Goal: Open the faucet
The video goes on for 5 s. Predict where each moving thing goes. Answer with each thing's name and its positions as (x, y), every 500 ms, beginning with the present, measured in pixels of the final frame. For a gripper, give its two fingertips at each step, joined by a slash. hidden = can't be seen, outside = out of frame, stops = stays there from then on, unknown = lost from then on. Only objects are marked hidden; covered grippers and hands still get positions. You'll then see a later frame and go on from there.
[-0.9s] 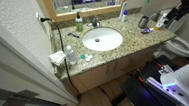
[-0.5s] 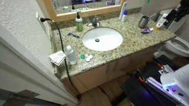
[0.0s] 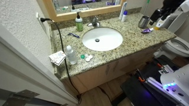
black robot gripper: (151, 24)/(162, 20) (137, 19)/(148, 15) (122, 21)/(133, 16) (115, 22)/(125, 17) (108, 22)/(117, 18) (100, 19)/(109, 16) (97, 20)/(106, 17) (95, 21)/(103, 19) (96, 21)/(100, 20) (96, 19)/(99, 19) outside

